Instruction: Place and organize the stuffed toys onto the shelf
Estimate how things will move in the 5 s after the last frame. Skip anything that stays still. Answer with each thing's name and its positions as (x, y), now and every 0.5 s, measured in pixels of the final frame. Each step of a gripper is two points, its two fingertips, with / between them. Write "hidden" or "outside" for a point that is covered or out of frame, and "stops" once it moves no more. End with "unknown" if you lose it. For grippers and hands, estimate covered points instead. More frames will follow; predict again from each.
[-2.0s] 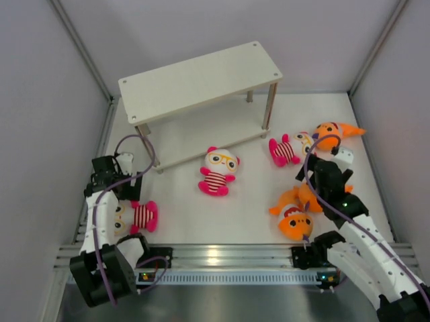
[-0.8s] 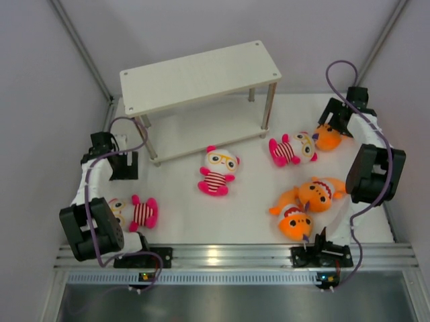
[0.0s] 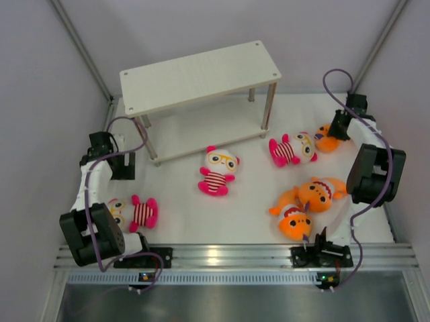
orange plush shark: (334, 135) (332, 121) (261, 130) (226, 147) (209, 155) (182, 151) (176, 154) (175, 152) (171, 143) (171, 140) (178, 135)
robot's left gripper: (107, 178)/(131, 178) (106, 178)/(130, 178) (99, 177)/(124, 177) (84, 166)/(112, 165) (115, 132)/(142, 146) (148, 146)/(165, 165) (157, 156)/(158, 157) (152, 150)/(153, 152) (151, 144)/(153, 145) (152, 144)/(154, 145) (147, 142)/(164, 152)
robot's right gripper: (330, 136)/(335, 138) (333, 124)/(334, 124) (260, 146)/(260, 145) (240, 165)/(240, 162) (221, 163)/(220, 161) (195, 155)/(194, 154) (188, 156)/(186, 154) (191, 159)/(201, 131) (198, 149)/(212, 141) (180, 148)/(189, 149) (189, 139)/(189, 139)

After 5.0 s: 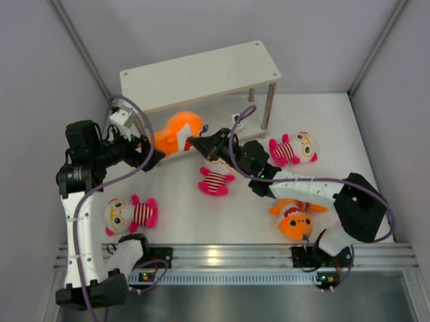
orange plush shark: (178, 134) (229, 124) (230, 117) (230, 113) (231, 116) (231, 117) (227, 119) stops
robot's left gripper: (146, 142)/(164, 153) (127, 143)/(151, 150) (127, 146)/(151, 153) (127, 147)/(152, 154) stops
robot's right gripper: (191, 138)/(192, 138) (245, 127)/(246, 127) (241, 123)/(241, 123) (241, 116)/(242, 117) (240, 123)/(241, 124) (243, 121)/(246, 124) (244, 116)/(249, 123) (249, 110)/(256, 117) (239, 118)/(254, 125) (230, 116)/(246, 121) (236, 113)/(246, 116)

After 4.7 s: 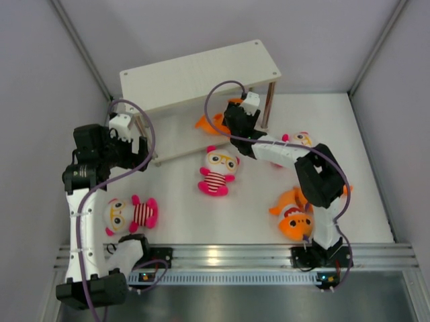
orange plush shark: (292, 215) (292, 215) (292, 215) (292, 215) (293, 217) (295, 220) (272, 193) (228, 147) (205, 132) (193, 129) (186, 132)
robot's left gripper: (127, 149)/(151, 156) (127, 149)/(151, 156) (126, 149)/(150, 156) (126, 149)/(150, 156) (125, 152)/(150, 159) (130, 156)/(154, 164) (130, 157)/(154, 166) (130, 149)/(155, 158) (143, 143)/(165, 154) (153, 142)/(171, 152) (155, 141)/(172, 154)
robot's right gripper: (231, 114)/(246, 119) (237, 114)/(246, 116) (241, 112)/(250, 115) (238, 111)/(255, 112) (262, 154)/(283, 151) (284, 220)/(304, 222) (272, 197)/(273, 197) (238, 154)/(239, 153) (205, 135)/(205, 135) (199, 134)/(200, 134) (190, 135)/(190, 134)

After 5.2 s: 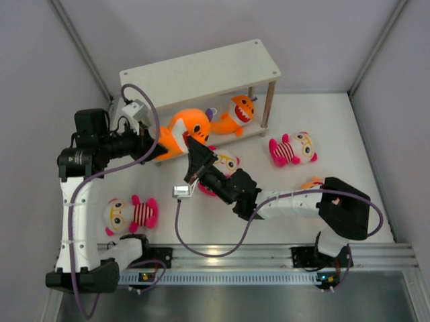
orange plush shark: (232, 117) (232, 117) (232, 117) (232, 117) (232, 117) (232, 117) (232, 115) (232, 113) (234, 111) (237, 109) (237, 109)
orange plush shark: (183, 133) (181, 131) (179, 130) (175, 128) (184, 135) (192, 152) (191, 137) (188, 125) (185, 121) (191, 128) (189, 129)
robot's left gripper: (166, 148)/(166, 149) (161, 147)/(162, 148) (163, 148)/(164, 149) (163, 149)/(164, 150) (146, 145)/(166, 156) (123, 145)/(149, 153) (122, 147)/(148, 154) (122, 147)/(149, 155) (124, 149)/(149, 156) (125, 150)/(150, 158) (126, 152)/(151, 160)
robot's right gripper: (187, 138)/(187, 138) (194, 153)/(215, 128) (195, 151)/(207, 130) (188, 134)/(189, 131) (201, 140)/(201, 140) (208, 157)/(208, 156) (204, 127)/(205, 127) (200, 126)/(201, 126) (197, 120)/(197, 120) (205, 128)/(207, 128) (198, 122)/(212, 122)

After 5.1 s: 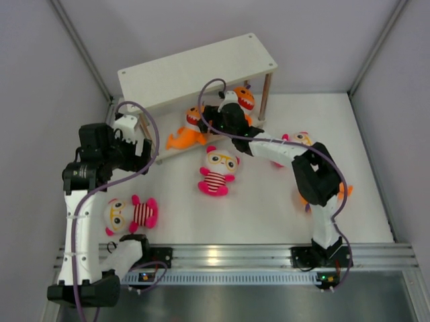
orange plush shark: (189, 129) (189, 129) (189, 129) (194, 123) (199, 120) stops
robot's right gripper: (198, 123)/(214, 122) (202, 133)/(210, 130) (188, 143)/(189, 143) (200, 132)/(200, 131) (209, 121)/(210, 121) (219, 128)/(227, 128) (217, 119)/(230, 121) (227, 125)/(237, 126) (229, 120)/(240, 121) (229, 112)/(247, 110) (279, 158)/(304, 158)

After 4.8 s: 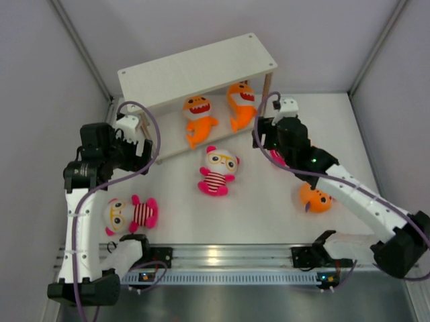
orange plush shark: (322, 195) (317, 194) (312, 192) (263, 166) (209, 137) (180, 145) (159, 150) (157, 148) (177, 156) (191, 164) (192, 168)
robot's left gripper: (127, 152)/(151, 161) (129, 153)/(153, 162) (131, 153)/(155, 163) (134, 154)/(158, 165) (142, 144)/(161, 165) (139, 148)/(149, 176) (145, 158)/(148, 171) (148, 161)/(148, 161) (167, 155)/(167, 155) (177, 163)/(177, 164) (177, 164)/(177, 164)
robot's right gripper: (254, 132)/(275, 130) (303, 181)/(329, 186) (308, 192)/(311, 193) (276, 164)/(276, 164) (213, 125)/(214, 125) (188, 135)/(188, 135) (162, 156)/(162, 156) (159, 154)/(161, 154) (213, 164)/(222, 139) (221, 175)/(222, 147) (208, 172)/(205, 155)

